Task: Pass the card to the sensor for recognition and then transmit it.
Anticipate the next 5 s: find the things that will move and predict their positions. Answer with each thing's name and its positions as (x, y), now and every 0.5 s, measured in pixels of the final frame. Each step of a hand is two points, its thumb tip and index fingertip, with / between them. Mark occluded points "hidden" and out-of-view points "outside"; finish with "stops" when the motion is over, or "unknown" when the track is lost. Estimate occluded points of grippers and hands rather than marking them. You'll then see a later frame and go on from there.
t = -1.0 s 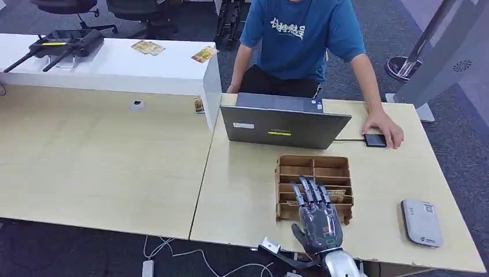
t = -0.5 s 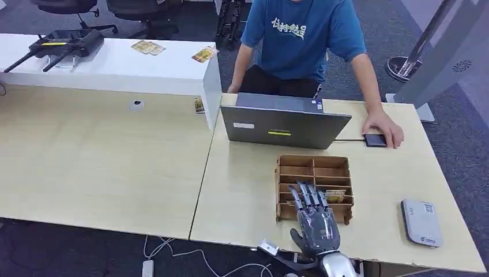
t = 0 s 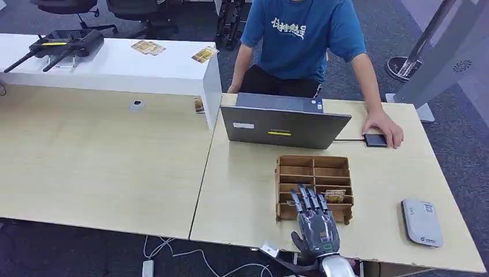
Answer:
robot hand: (294, 233)/(293, 191) (290, 230)/(290, 188) (290, 224)/(290, 184) (293, 223)/(293, 183) (297, 223)/(296, 184) (298, 222)/(297, 182) (296, 220)/(295, 180) (297, 222)/(297, 182) (299, 223)/(298, 183) (299, 223)/(299, 184) (300, 218)/(300, 193)

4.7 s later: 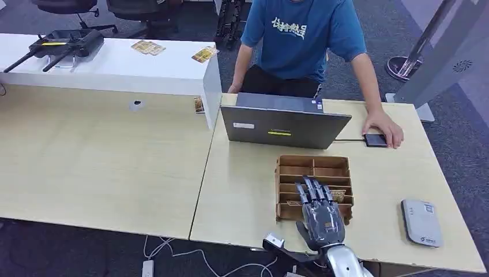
yellow printed card: (297, 204) (298, 206) (297, 207) (297, 205) (300, 198) (306, 183) (312, 152) (320, 112) (328, 84) (335, 57) (329, 54)
robot hand: (299, 222)/(299, 184) (301, 215)/(300, 199) (300, 211)/(299, 204) (298, 207)/(298, 202) (298, 202)/(300, 196) (304, 191)/(307, 183) (312, 159)/(314, 153) (318, 116)/(320, 109) (325, 87)/(327, 80) (334, 62)/(339, 54) (332, 67)/(345, 60)
human hand on the right: (363, 134)/(390, 146) (363, 134)/(390, 146) (363, 134)/(390, 146) (363, 134)/(390, 146) (363, 134)/(390, 146) (364, 130)/(389, 143) (365, 119)/(387, 132) (344, 84)/(359, 95) (320, 69)/(325, 75) (328, 57)/(335, 63) (332, 50)/(335, 59)

